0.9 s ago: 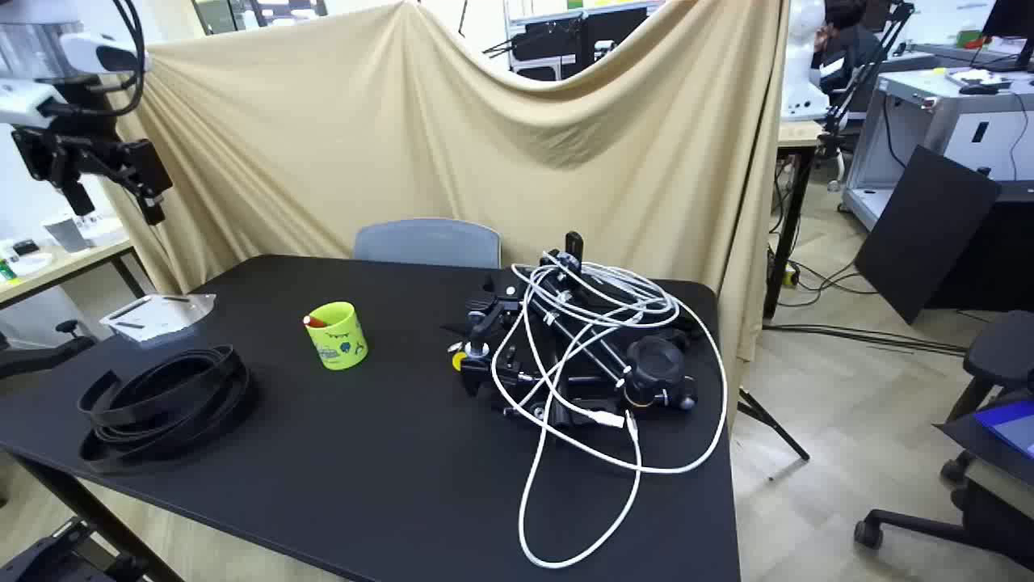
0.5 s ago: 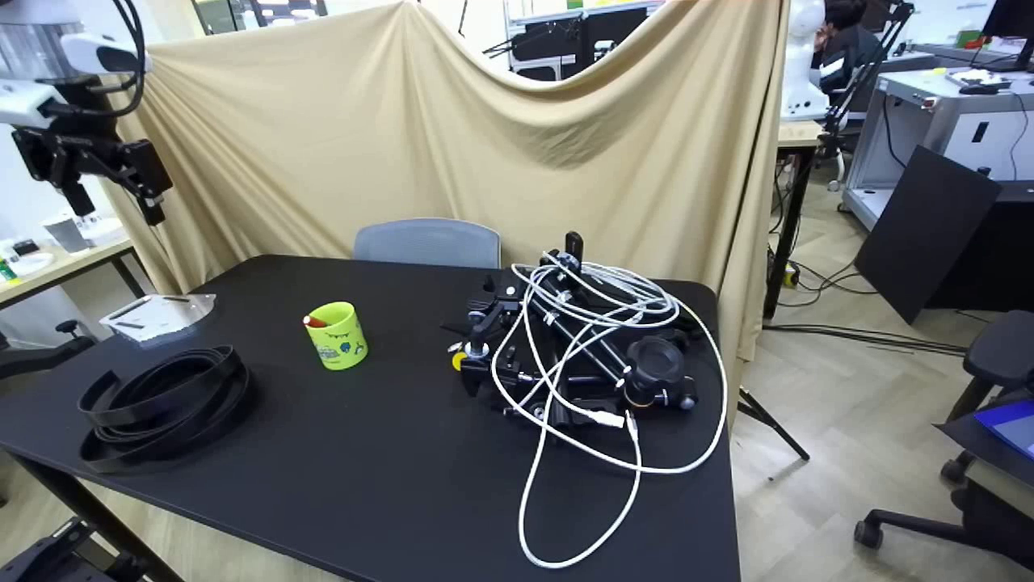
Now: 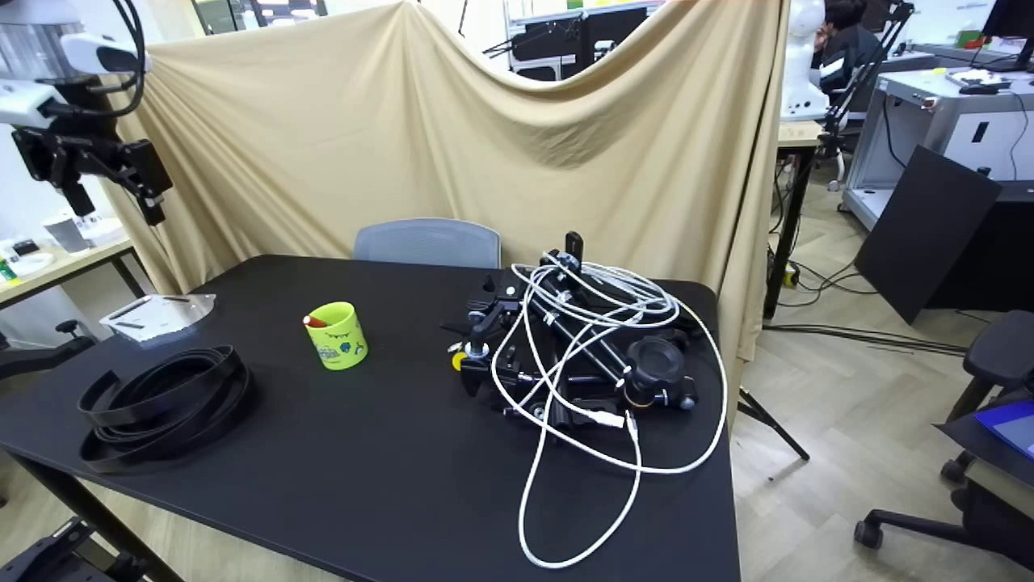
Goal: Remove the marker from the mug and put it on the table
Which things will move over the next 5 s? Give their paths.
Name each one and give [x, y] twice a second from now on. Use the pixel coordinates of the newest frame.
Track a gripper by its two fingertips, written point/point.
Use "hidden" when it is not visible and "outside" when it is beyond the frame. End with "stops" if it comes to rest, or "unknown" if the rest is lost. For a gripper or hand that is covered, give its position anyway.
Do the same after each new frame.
grey marker with red cap: [333, 335] [333, 335] [333, 335] [333, 335] [333, 335] [333, 335] [333, 335] [334, 335] [334, 335] [313, 308] [292, 282]
gripper: [156, 220]/[91, 212] [208, 231]/[149, 228] [278, 260]/[230, 269] [303, 291]/[260, 303] [306, 296]/[263, 308] [327, 299]/[283, 314] [332, 301]/[289, 316] [331, 312]/[307, 321] [324, 317]/[314, 320] [296, 303]/[286, 305] [271, 264]/[260, 267]

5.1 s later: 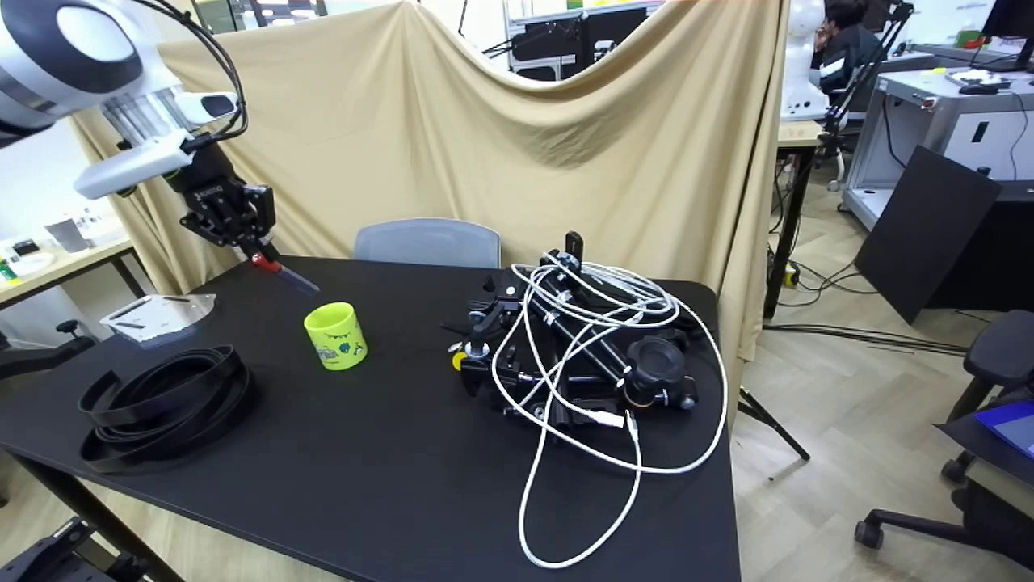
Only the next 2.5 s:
grey marker with red cap: [286, 275] [327, 280] [355, 309] [362, 339] [369, 347] [367, 387]
gripper: [274, 258]/[264, 261] [316, 268]/[306, 270] [344, 300]/[334, 300] [352, 334]/[343, 334] [361, 340]/[351, 339] [362, 357]/[348, 356]

